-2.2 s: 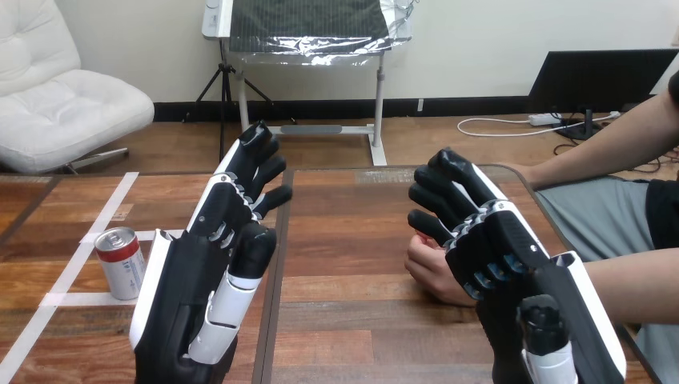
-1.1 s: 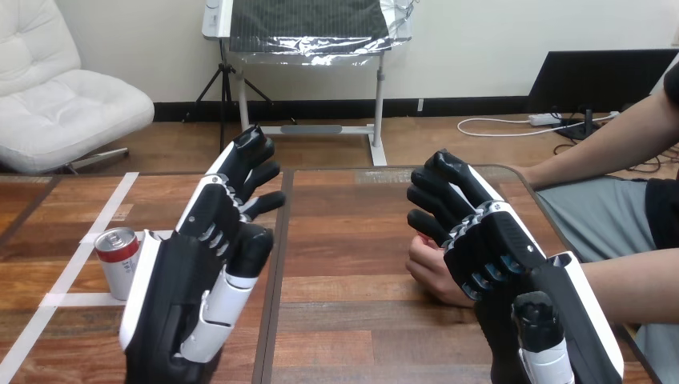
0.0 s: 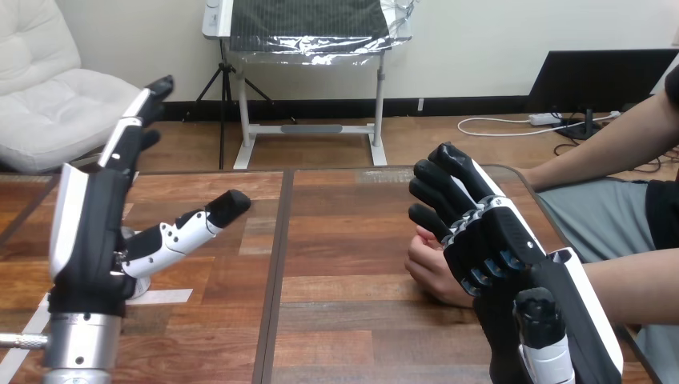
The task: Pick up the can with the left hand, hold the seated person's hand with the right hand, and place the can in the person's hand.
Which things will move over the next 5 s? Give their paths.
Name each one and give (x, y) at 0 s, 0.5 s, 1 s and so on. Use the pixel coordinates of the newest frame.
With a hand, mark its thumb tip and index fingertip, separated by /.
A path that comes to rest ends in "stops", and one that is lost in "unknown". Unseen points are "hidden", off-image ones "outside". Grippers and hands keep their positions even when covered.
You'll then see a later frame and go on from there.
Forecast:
left robot hand: (247, 199) (231, 191) (214, 184) (205, 187) (196, 193) (189, 199) (181, 213) (176, 233) (175, 249) (175, 257) (172, 260)
right robot hand: (537, 296)/(441, 147) (549, 301)/(441, 146) (561, 307)/(440, 144) (561, 309)/(440, 145) (561, 310)/(439, 145) (561, 310)/(438, 146) (560, 312)/(436, 147) (561, 314)/(434, 148) (565, 317)/(433, 148) stops
person's hand: (418, 227)/(414, 238) (422, 229)/(414, 238) (426, 231)/(415, 238) (427, 233)/(414, 239) (428, 236)/(414, 241) stops

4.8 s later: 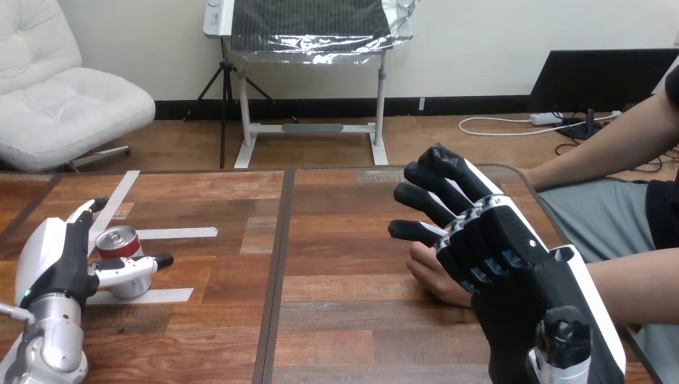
left robot hand: (173, 259) (170, 262) (167, 265) (167, 269) (169, 269) (175, 263) (179, 262) (182, 262) (181, 264) (181, 269) (179, 271)

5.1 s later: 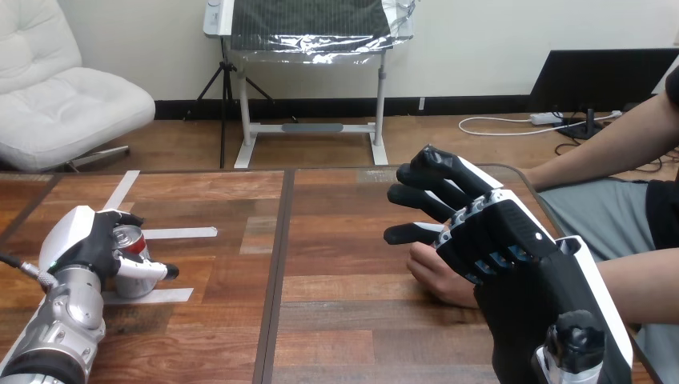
red and white can: (133, 261) (133, 261) (132, 267) (130, 273) (129, 279) stops
left robot hand: (178, 272) (177, 266) (178, 259) (178, 251) (178, 244) (179, 242) (178, 241) (179, 243) (182, 255) (184, 264) (186, 261)

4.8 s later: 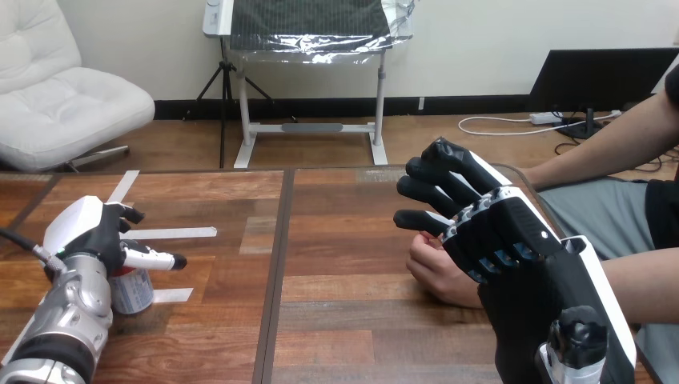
left robot hand: (187, 261) (185, 261) (184, 261) (185, 263) (183, 262) (181, 257) (177, 237) (172, 229) (170, 236) (167, 249) (171, 250)

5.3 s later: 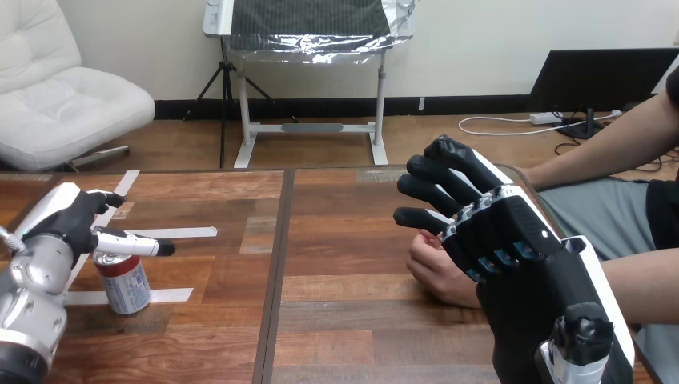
left robot hand: (174, 249) (172, 251) (170, 253) (170, 256) (170, 261) (169, 267) (169, 278) (168, 288) (167, 291) (165, 294) (163, 295)

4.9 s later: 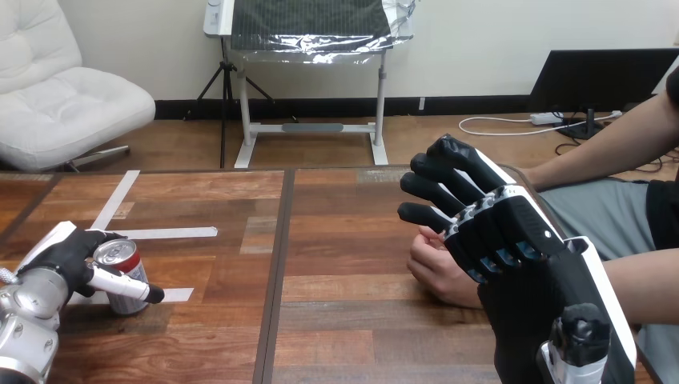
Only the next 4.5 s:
red and white can: (123, 277) (123, 277) (123, 277) (123, 277) (121, 276) (119, 275) (117, 276) (108, 281) (95, 287) (91, 289)
left robot hand: (163, 296) (159, 292) (153, 285) (149, 279) (146, 274) (143, 276) (141, 280) (138, 281) (133, 282) (133, 278)

